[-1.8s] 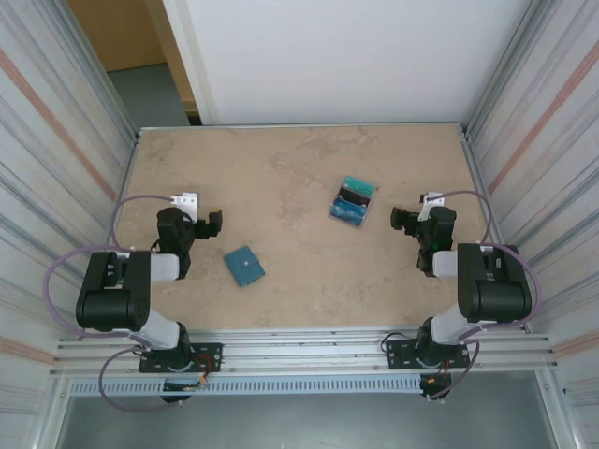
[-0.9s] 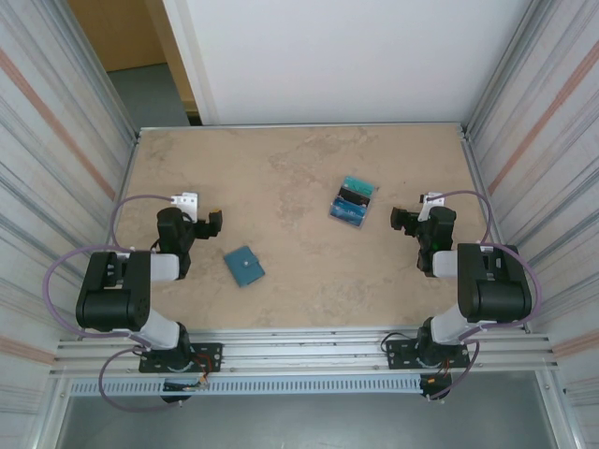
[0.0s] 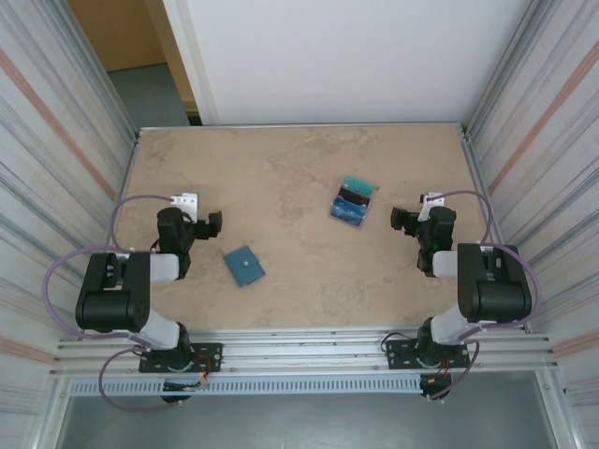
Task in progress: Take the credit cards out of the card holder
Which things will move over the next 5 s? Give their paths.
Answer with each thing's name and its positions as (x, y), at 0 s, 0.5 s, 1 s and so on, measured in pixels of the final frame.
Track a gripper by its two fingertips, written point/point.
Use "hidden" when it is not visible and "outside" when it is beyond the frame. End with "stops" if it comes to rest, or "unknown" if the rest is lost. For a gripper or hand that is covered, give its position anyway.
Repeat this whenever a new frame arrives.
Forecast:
blue card holder: (244, 266) (244, 266) hidden hidden hidden hidden hidden hidden hidden (274, 242) (280, 238)
robot's left gripper: (182, 207)/(213, 208) (169, 202)/(201, 198) (193, 226)/(227, 219) (218, 264)/(251, 256) (226, 270)/(258, 261) (230, 269)/(262, 261) (233, 269)/(264, 261) (240, 265)/(263, 261) (248, 257)/(268, 256) (258, 247)/(277, 250) (275, 237)/(292, 245)
robot's right gripper: (399, 207)/(430, 210) (402, 205)/(433, 208) (406, 194)/(438, 201) (403, 204)/(436, 213) (400, 208)/(434, 216) (400, 208)/(434, 217) (401, 209)/(435, 218) (404, 210)/(438, 220) (404, 210)/(437, 223) (360, 222)/(387, 234) (305, 226)/(325, 234)

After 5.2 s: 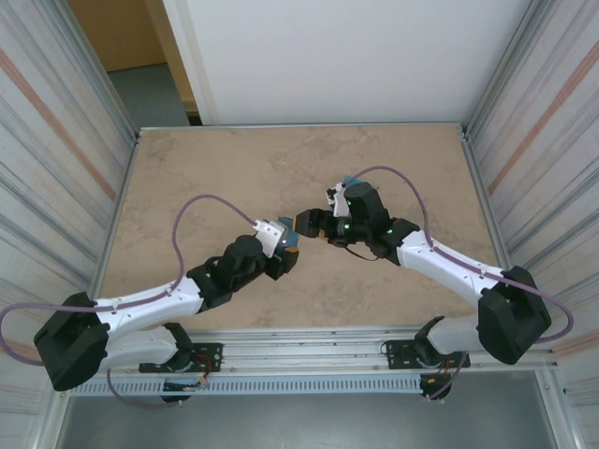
blue card holder: (285, 236) (289, 239) (289, 240) (300, 240) (303, 239) (304, 239) (301, 237) (288, 227) (285, 224) stops
robot's left gripper: (278, 235)/(295, 245) (284, 237)/(301, 250) (280, 236)/(306, 257) (263, 217)/(284, 229) (286, 237)/(294, 248) (295, 238)/(298, 246) (298, 241)/(299, 243) (284, 230)/(286, 231) (279, 228)/(282, 229) stops
robot's right gripper: (293, 225)/(312, 231) (285, 227)/(298, 230) (289, 227)/(292, 227) (299, 225)/(301, 225) (300, 223)/(302, 222) (299, 222)/(300, 221) (299, 222)/(302, 218) (311, 211)/(327, 210) (293, 218)/(307, 217) (286, 222)/(298, 222) (283, 225)/(294, 224)

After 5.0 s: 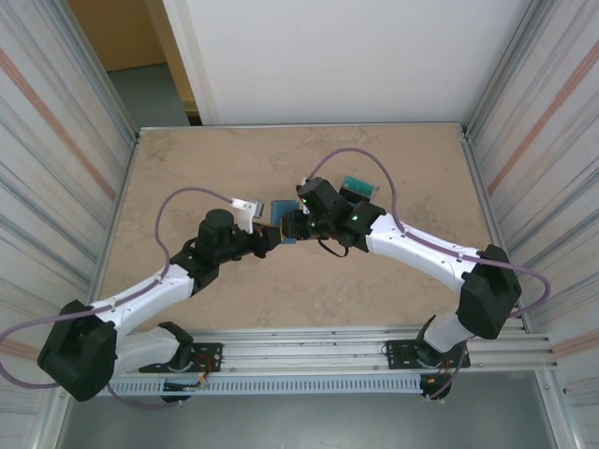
blue card holder: (285, 222) (285, 223) (285, 222) (283, 221) (283, 220) (283, 220) (283, 221) (284, 220) (284, 219) (272, 214) (276, 216)
robot's left gripper: (281, 226)/(284, 227) (282, 226)/(285, 227) (281, 226)/(284, 227) (280, 225)/(283, 226) (280, 224)/(283, 225) (279, 224)/(282, 225) (280, 225)/(283, 226) (280, 224)/(283, 225) (280, 223)/(282, 224) (268, 217)/(271, 218) (273, 220)/(275, 221)
robot's right gripper: (283, 225)/(294, 224) (285, 222)/(295, 222) (286, 222)/(291, 221) (287, 220)/(289, 220) (288, 219)/(288, 219) (288, 220)/(289, 220) (290, 220)/(290, 220) (292, 220)/(293, 220) (301, 218)/(303, 218) (306, 221)/(329, 218) (295, 226)/(319, 215)

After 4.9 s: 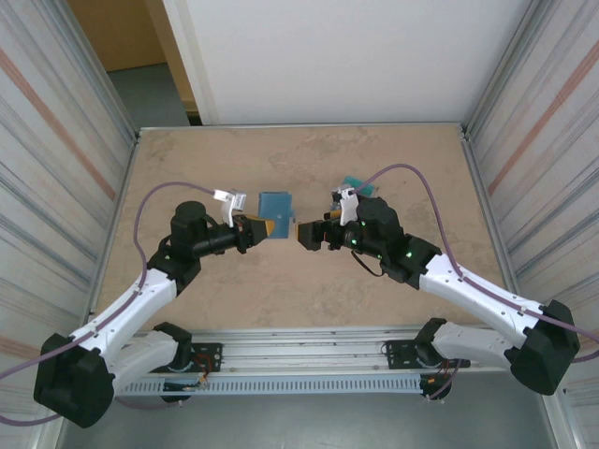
blue card holder: (274, 215) (282, 220) (283, 220) (283, 221) (283, 221) (283, 221) (282, 219) (281, 220) (288, 218) stops
robot's left gripper: (271, 220)/(273, 221) (276, 224)/(278, 226) (278, 224)/(279, 226) (279, 226)/(279, 228) (279, 226)/(279, 228) (279, 226)/(279, 228) (278, 224)/(279, 227) (279, 223)/(280, 226) (279, 225)/(291, 230) (279, 222)/(297, 228) (282, 220)/(295, 225)
robot's right gripper: (297, 225)/(323, 216) (293, 228)/(312, 216) (303, 231)/(314, 221) (314, 229)/(320, 221) (302, 230)/(305, 223) (295, 227)/(297, 223) (293, 227)/(295, 221) (294, 224)/(295, 224) (301, 224)/(302, 223) stops

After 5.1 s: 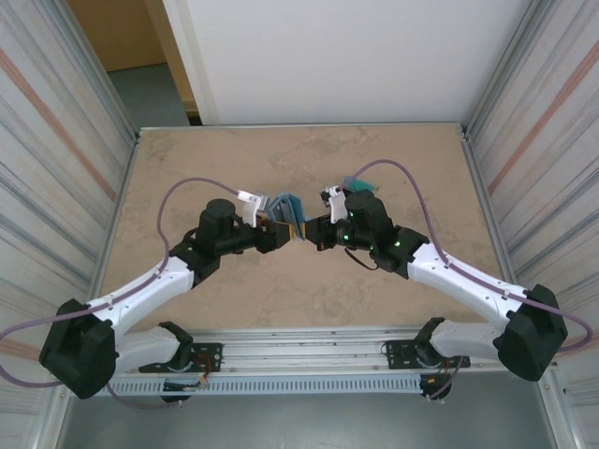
blue card holder: (286, 216) (289, 215) (287, 216) (286, 217) (287, 217) (289, 216) (293, 214) stops
robot's right gripper: (301, 225)/(302, 225) (301, 224)/(302, 224) (300, 225)/(303, 223) (286, 226)/(301, 220) (290, 223)/(299, 220) (295, 220)/(306, 216) (302, 215)/(313, 212) (308, 217)/(318, 215) (315, 212)/(316, 211) stops

